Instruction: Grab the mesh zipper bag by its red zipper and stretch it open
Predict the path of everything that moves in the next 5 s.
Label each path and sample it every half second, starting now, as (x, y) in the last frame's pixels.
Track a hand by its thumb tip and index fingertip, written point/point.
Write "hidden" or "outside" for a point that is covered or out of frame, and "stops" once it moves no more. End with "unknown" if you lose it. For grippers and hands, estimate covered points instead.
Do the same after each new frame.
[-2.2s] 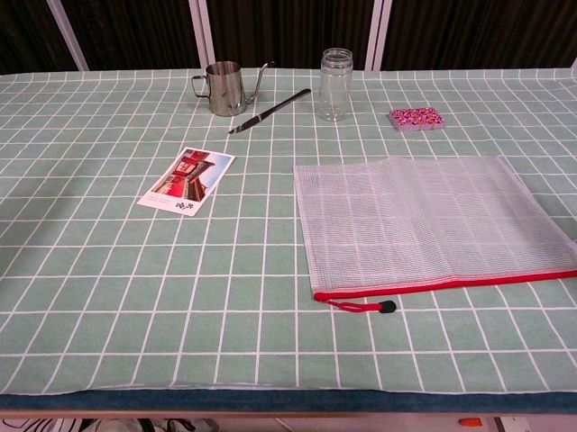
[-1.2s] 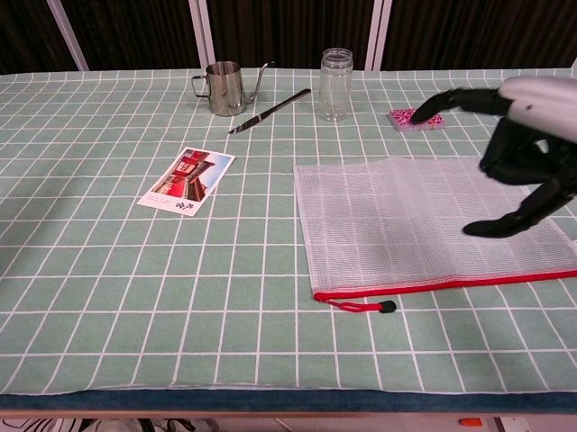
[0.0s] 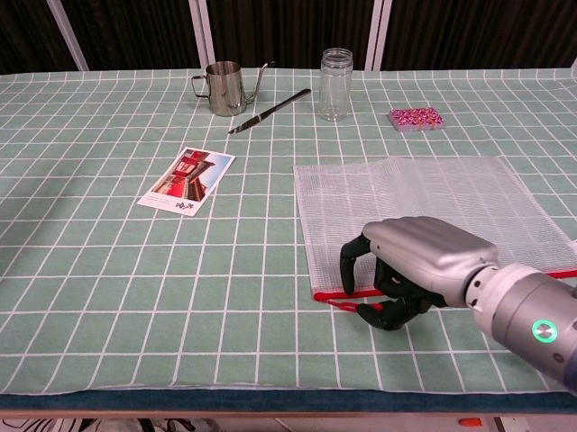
white mesh bag with red zipper: (426, 225) (426, 225) (426, 225) (427, 225) (428, 223) (436, 209) (439, 196) (432, 193) (428, 196) stops
left robot hand: outside outside outside outside outside outside outside (184, 77)/(226, 17) (255, 117)/(288, 79) (281, 134)/(300, 105) (288, 137)/(300, 120)
right robot hand: (358, 309)/(349, 292) (368, 312)/(360, 299) (370, 315)/(368, 305) (372, 316)/(372, 306) (367, 286)/(366, 275) (353, 188)/(352, 178) (332, 111)/(331, 101) (311, 80)/(310, 70) (306, 82)/(304, 72) (311, 83)/(308, 74) (316, 82)/(313, 73)

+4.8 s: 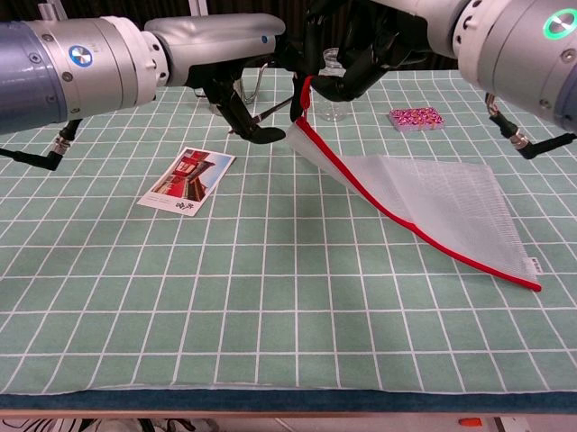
white mesh bag with red zipper: (427, 196) (428, 197) (428, 197) (417, 179) (390, 149) (379, 121) (343, 72) (338, 58) (338, 58) (334, 63) (338, 114)
left robot hand: (283, 135)/(296, 119) (295, 140)/(307, 122) (302, 134)/(310, 121) (307, 97)/(313, 84) (315, 34)/(318, 16) (316, 0)/(323, 0) outside outside outside outside (141, 10)/(167, 0)
right robot hand: (314, 82)/(311, 73) (318, 82)/(316, 73) (324, 82)/(322, 73) (342, 83)/(341, 74) (369, 94)/(369, 85) (378, 99)/(378, 88) (433, 85)/(434, 76) (508, 41)/(512, 31) (557, 15)/(559, 4) (571, 7)/(572, 1) outside

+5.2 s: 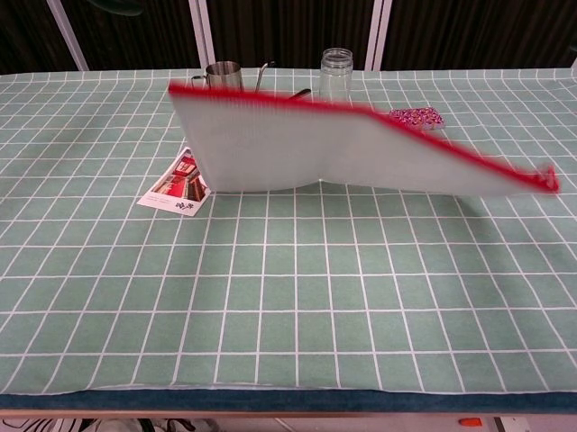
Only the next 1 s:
white mesh bag with red zipper: (343, 147) (348, 249) (350, 254)

